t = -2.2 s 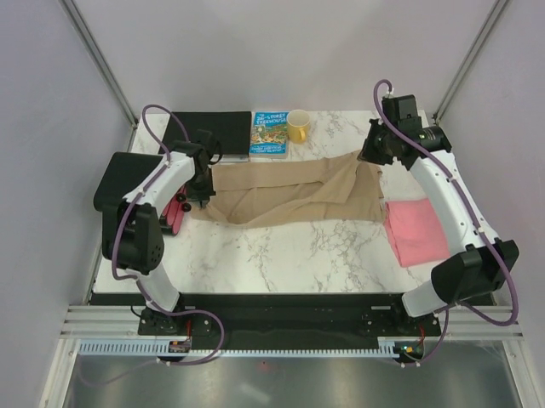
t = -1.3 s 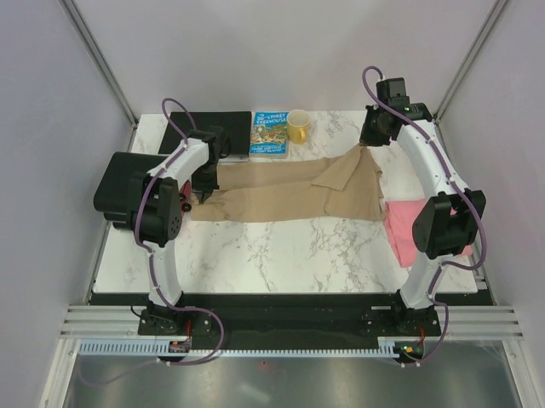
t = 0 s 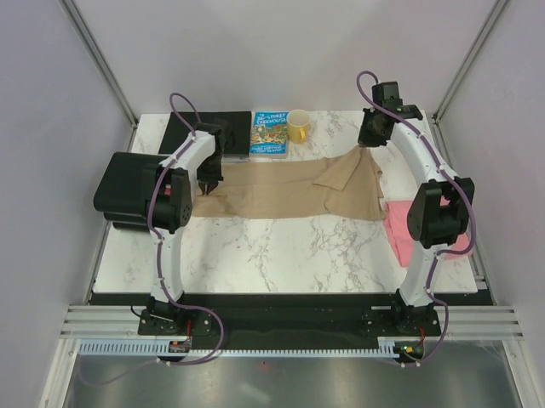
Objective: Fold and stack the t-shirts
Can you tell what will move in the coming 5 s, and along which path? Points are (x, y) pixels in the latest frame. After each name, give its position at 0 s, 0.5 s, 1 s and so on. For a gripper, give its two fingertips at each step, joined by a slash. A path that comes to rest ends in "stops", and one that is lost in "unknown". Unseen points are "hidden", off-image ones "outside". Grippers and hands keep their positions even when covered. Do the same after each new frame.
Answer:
tan t-shirt: (294, 188) (294, 188) (294, 188) (294, 188) (294, 188) (292, 188) (295, 192) (303, 196) (307, 194) (307, 194) (305, 199)
robot's left gripper: (204, 193)/(206, 193) (203, 189)/(206, 189) (202, 188)/(205, 188) (215, 199)/(218, 199) (223, 207)/(223, 207) (226, 214)/(226, 214) (237, 236)/(237, 236) (267, 250)/(267, 250) (280, 263)/(280, 263) (269, 225)/(269, 225) (268, 237)/(268, 237)
robot's right gripper: (362, 145)/(362, 145) (357, 145)/(358, 145) (352, 148)/(358, 149) (348, 174)/(353, 175) (347, 191)/(349, 191) (346, 184)/(346, 184) (348, 171)/(348, 171) (352, 164)/(352, 164) (349, 153)/(354, 155) (363, 142)/(370, 143) (366, 166)/(368, 167)

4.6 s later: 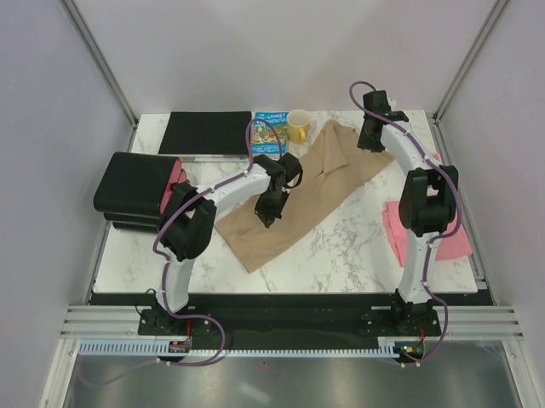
tan t-shirt: (307, 194) (305, 200) (306, 204) (314, 204) (317, 200) stops
robot's left gripper: (269, 226)/(269, 226) (267, 238)/(267, 238) (282, 253)/(282, 253) (303, 263)/(303, 263) (310, 254)/(311, 255) (247, 213)/(251, 213) (248, 239)/(257, 239) (250, 243)/(259, 243) (247, 249)/(256, 249) (249, 250)/(251, 250) (251, 251)/(251, 251)
robot's right gripper: (365, 148)/(372, 150) (366, 169)/(366, 169) (361, 165)/(361, 165) (362, 154)/(362, 154) (354, 160)/(361, 162) (335, 212)/(343, 214) (325, 262)/(335, 268) (316, 273)/(325, 279) (293, 280)/(303, 285) (294, 286)/(296, 287) (300, 286)/(300, 286)

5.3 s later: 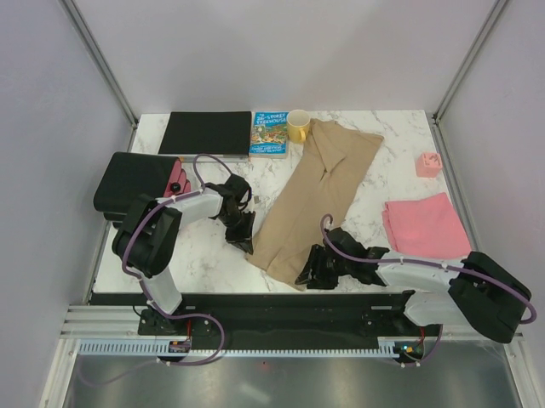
tan t-shirt: (318, 200) (318, 200) (318, 200) (318, 200) (318, 201) (319, 201) (321, 199) (324, 191) (328, 182) (331, 174) (332, 174)
robot's left gripper: (252, 252)/(252, 252) (252, 253)/(252, 253) (252, 253)/(254, 253) (252, 254)/(253, 254) (253, 254)/(253, 254) (256, 256)/(256, 256) (262, 247)/(262, 247) (267, 231)/(267, 231) (284, 196)/(284, 196) (295, 181)/(295, 181) (307, 183)/(307, 183)
robot's right gripper: (296, 283)/(306, 287) (305, 285)/(314, 291) (308, 277)/(315, 284) (298, 270)/(304, 276) (308, 278)/(308, 278) (309, 278)/(309, 278) (308, 275)/(308, 275) (311, 245)/(311, 245) (331, 221)/(331, 221) (334, 212)/(334, 212) (337, 206)/(337, 206)

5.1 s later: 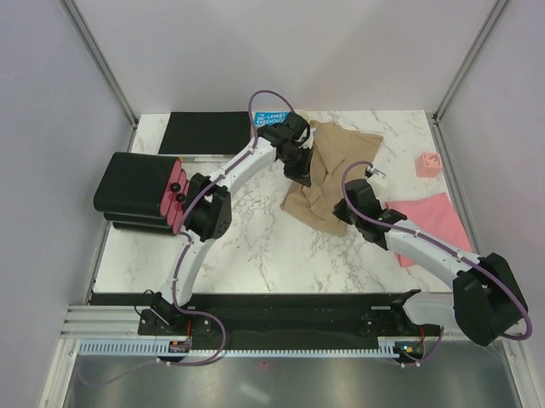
tan t-shirt: (332, 174) (332, 174) (332, 174) (332, 174) (332, 174) (332, 172) (332, 173) (332, 173) (332, 175) (329, 180) (319, 217)
robot's left gripper: (309, 185)/(309, 185) (304, 179)/(304, 179) (306, 180)/(306, 180) (308, 177)/(309, 177) (308, 167)/(311, 167) (302, 172)/(306, 172) (295, 177)/(298, 177) (296, 202)/(296, 202) (300, 208)/(300, 208) (295, 222)/(295, 222) (282, 267)/(282, 267)
robot's right gripper: (337, 207)/(337, 207) (338, 204)/(338, 204) (337, 205)/(339, 206) (338, 199)/(344, 202) (343, 190)/(349, 195) (339, 175)/(346, 181) (347, 183)/(356, 190) (335, 205)/(343, 208) (334, 222)/(341, 224) (332, 232)/(332, 232) (333, 271)/(333, 271)

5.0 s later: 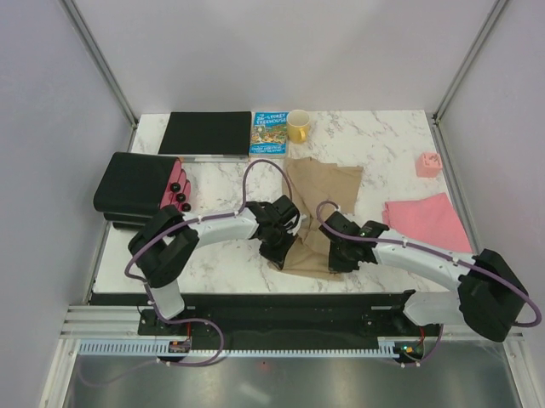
robot's left gripper: (282, 267)/(282, 267) (269, 256)/(275, 259) (267, 247)/(273, 250) (265, 248)/(272, 251) (264, 248)/(271, 251) (263, 250)/(270, 252) (263, 250)/(269, 252) (263, 252)/(269, 254) (268, 244)/(275, 246) (287, 234)/(293, 236) (293, 240)/(298, 242)
robot's right gripper: (333, 271)/(333, 271) (335, 259)/(346, 262) (341, 274)/(354, 278) (337, 268)/(350, 272) (334, 257)/(347, 260) (332, 252)/(345, 256) (336, 249)/(336, 249) (339, 227)/(340, 228) (342, 232)/(350, 235) (346, 217)/(356, 221) (340, 216)/(344, 217)

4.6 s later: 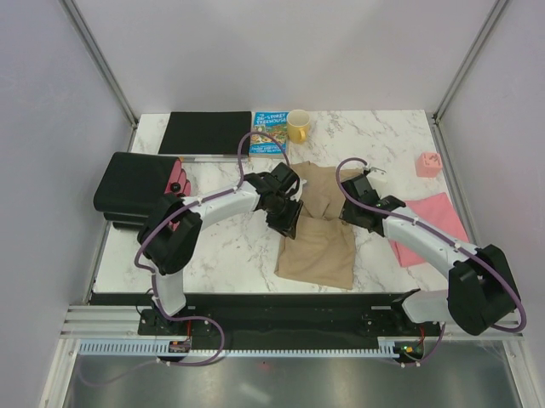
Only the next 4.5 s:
robot's left gripper: (288, 235)/(294, 237) (292, 241)/(298, 243) (293, 246)/(293, 246) (289, 250)/(289, 250) (279, 241)/(280, 242) (270, 227)/(274, 229) (247, 239)/(258, 240) (252, 250)/(264, 251) (258, 253)/(269, 253) (259, 253)/(270, 253)
robot's right gripper: (346, 214)/(356, 218) (338, 225)/(341, 225) (342, 233)/(344, 233) (342, 224)/(345, 225) (340, 209)/(349, 210) (337, 218)/(347, 220) (333, 253)/(345, 256) (328, 266)/(339, 270) (324, 269)/(334, 272) (315, 271)/(324, 274)

